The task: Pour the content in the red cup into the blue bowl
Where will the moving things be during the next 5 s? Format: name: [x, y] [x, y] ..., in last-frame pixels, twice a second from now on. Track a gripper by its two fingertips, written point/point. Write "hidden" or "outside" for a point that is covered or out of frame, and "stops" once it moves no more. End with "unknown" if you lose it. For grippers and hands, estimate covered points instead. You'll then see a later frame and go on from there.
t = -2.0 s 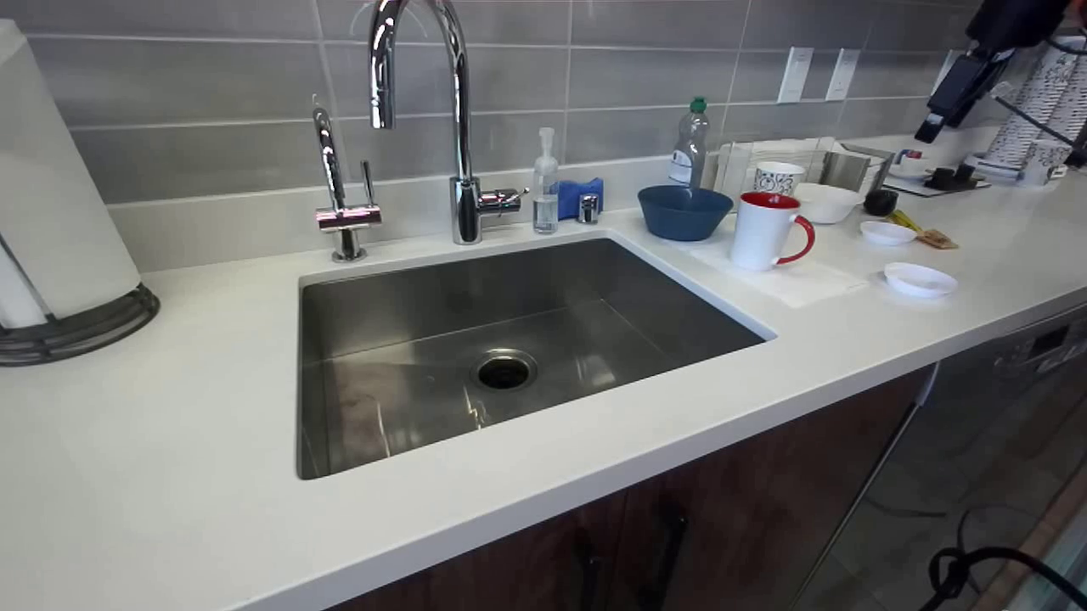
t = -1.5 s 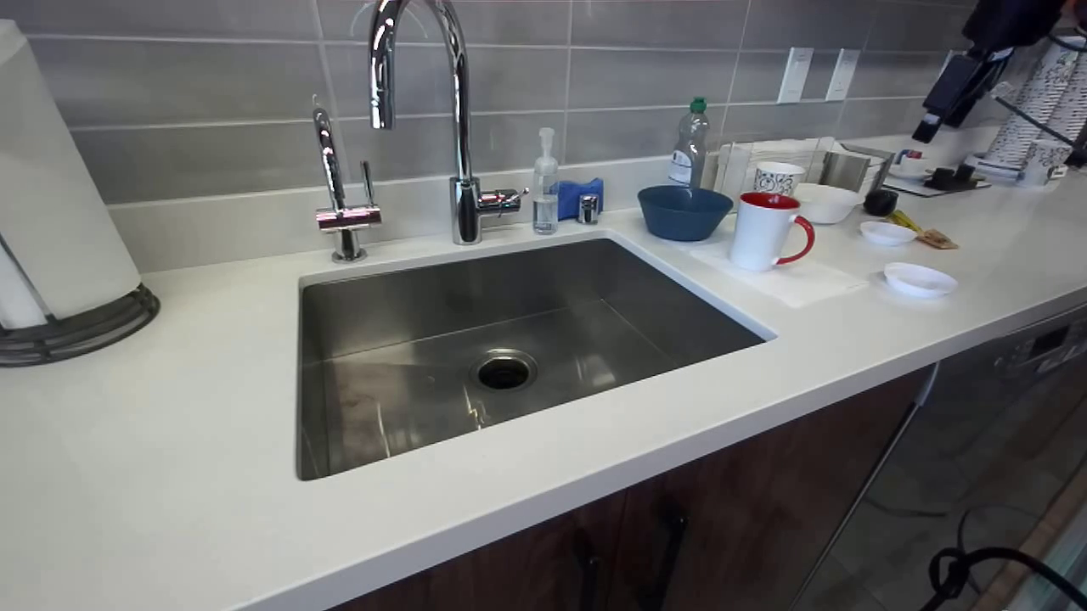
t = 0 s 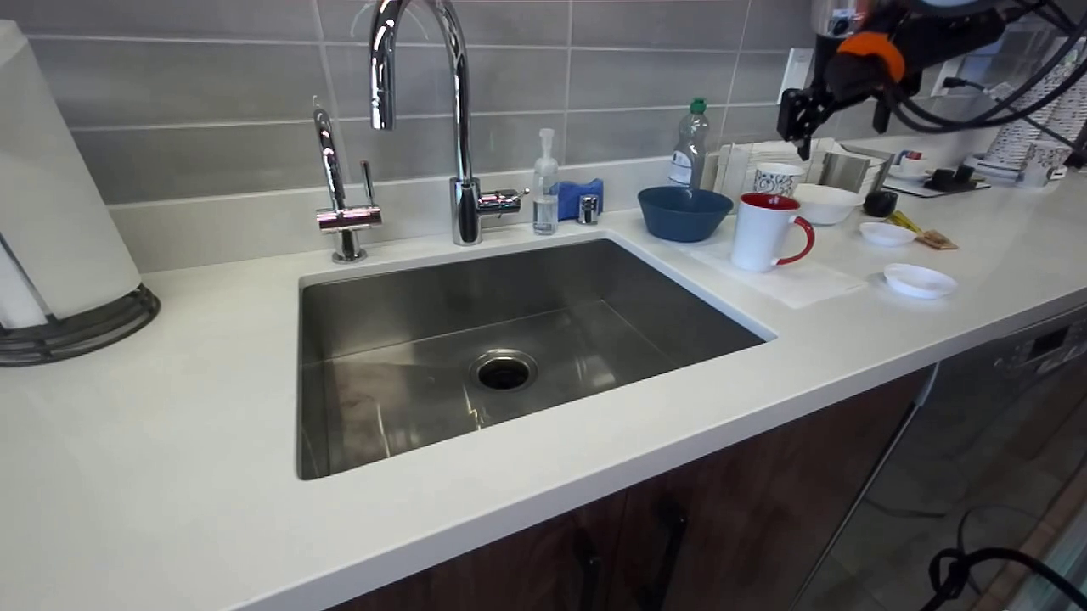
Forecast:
gripper: [874, 127]/[805, 152] [854, 140]/[781, 163] [869, 160]/[795, 178] [874, 177]/[800, 197] [874, 178]/[800, 198] [882, 182]/[808, 205] [885, 185]/[812, 209] [866, 199]/[795, 221] [849, 218]/[783, 238] [834, 233]/[771, 251] [829, 241]/[767, 259]

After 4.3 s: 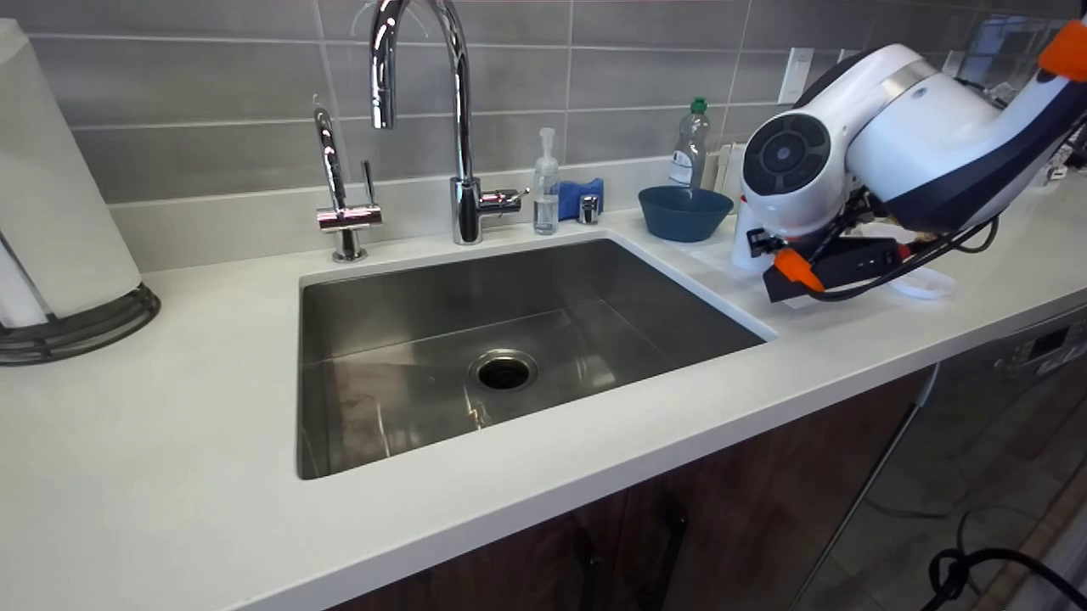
gripper: [838, 229]/[775, 248] [831, 237]/[769, 255] [826, 241]/[764, 259] [832, 230]/[769, 250] [839, 219]/[777, 240] [837, 217]/[776, 240] [811, 224]/[752, 250] [830, 226]/[769, 253] [845, 218]/[782, 243] [850, 212]/[786, 236] [856, 213]/[792, 237]

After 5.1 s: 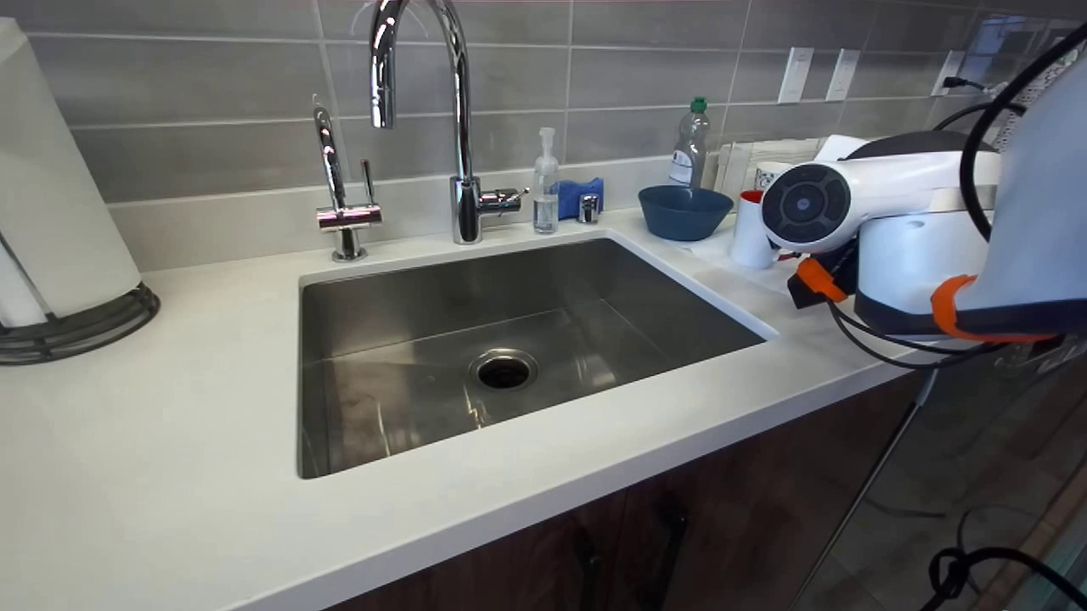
white mug with red interior and handle: [764, 231] [769, 231] [774, 231] [779, 230] [782, 228] [787, 209] [793, 162] [792, 134] [770, 131] [740, 144] [734, 144]
gripper: [859, 212]/[795, 236] [866, 211]/[804, 234] [845, 219]/[815, 230] [831, 226]/[823, 229] [834, 223]/[826, 226] [840, 202]/[832, 206] [851, 140]/[843, 145] [849, 101]/[842, 108] [814, 96]/[808, 102] [781, 109]/[777, 116] [773, 109]/[769, 116]

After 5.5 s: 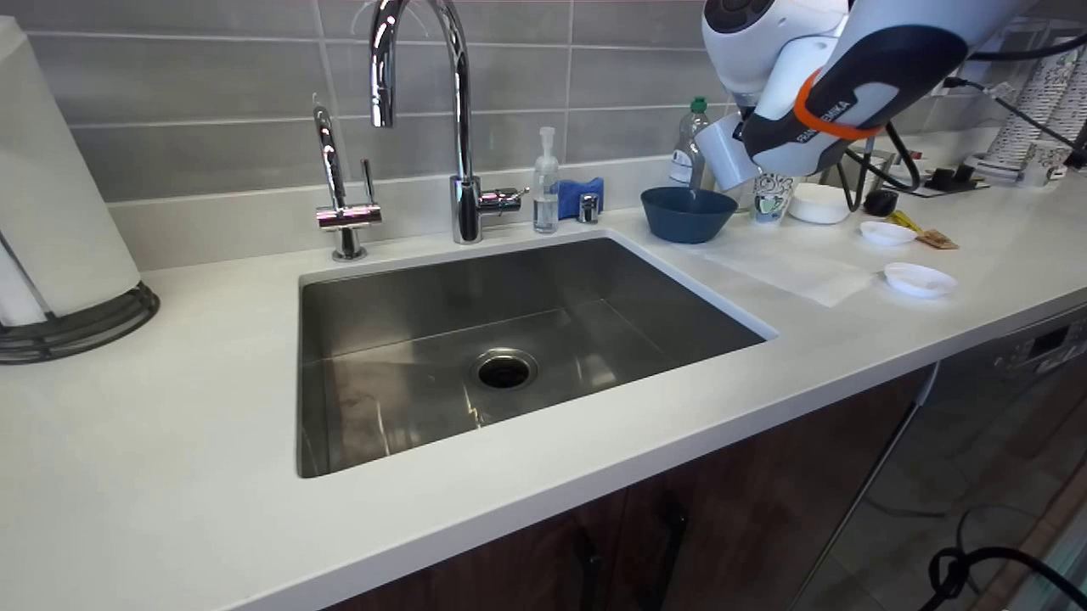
gripper: [770, 114]/[766, 121] [762, 110]/[759, 117] [747, 112]/[745, 118] [741, 111]/[740, 118] [730, 108]/[730, 114] [728, 109]/[729, 116] [720, 105]/[721, 111] [715, 110]/[718, 116] [712, 109]/[715, 114] [708, 112]/[712, 117] [700, 110]/[705, 114]

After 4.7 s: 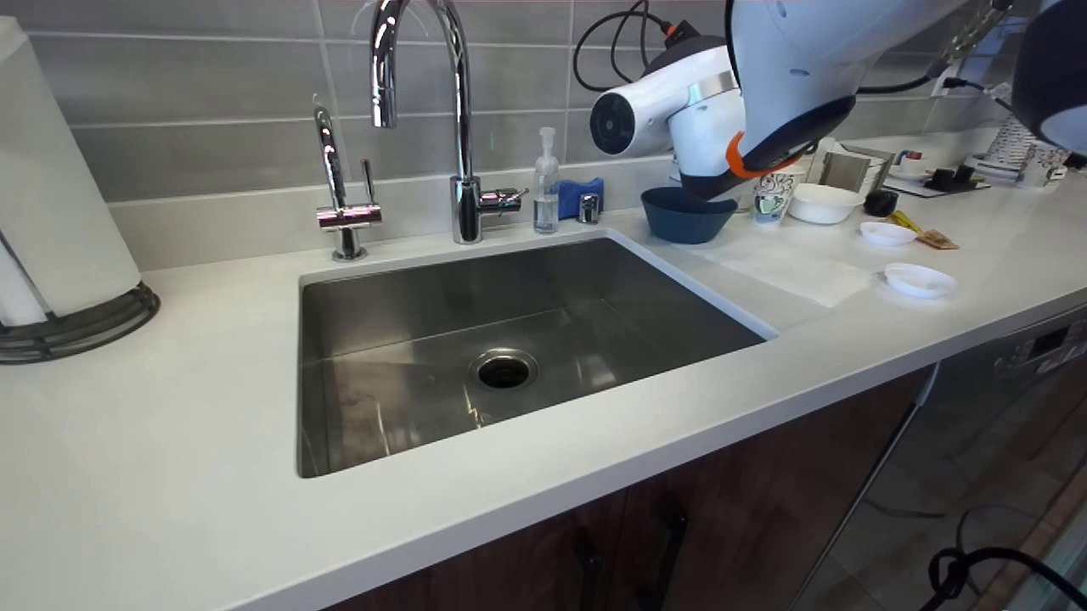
gripper: [704, 112]/[708, 116] [697, 109]/[702, 113] [689, 115]/[695, 118] [682, 120]/[688, 124] [681, 122]/[686, 126] [707, 121]/[712, 125] [751, 108]/[755, 113] [783, 87]/[784, 94] [787, 93]/[786, 101] [799, 91]/[795, 99] [805, 102]/[799, 109]

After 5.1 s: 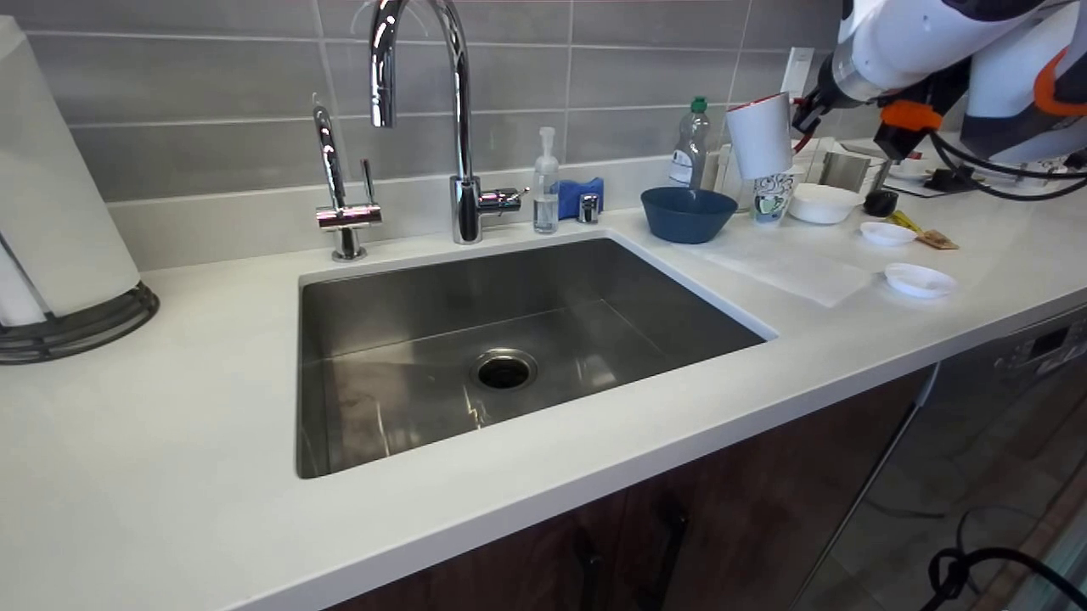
white mug with red interior and handle: [763, 136] [755, 140] [747, 173] [747, 196] [747, 216] [749, 222] stops
gripper: [805, 105]/[800, 112] [797, 108]/[792, 115] [787, 146]/[782, 152] [789, 176]/[783, 181] [788, 195]/[782, 200] [796, 193]/[779, 208] [810, 170]/[770, 204] [808, 168]/[765, 207] [819, 187]/[777, 224] [815, 188]/[775, 225] [811, 203]/[776, 238]

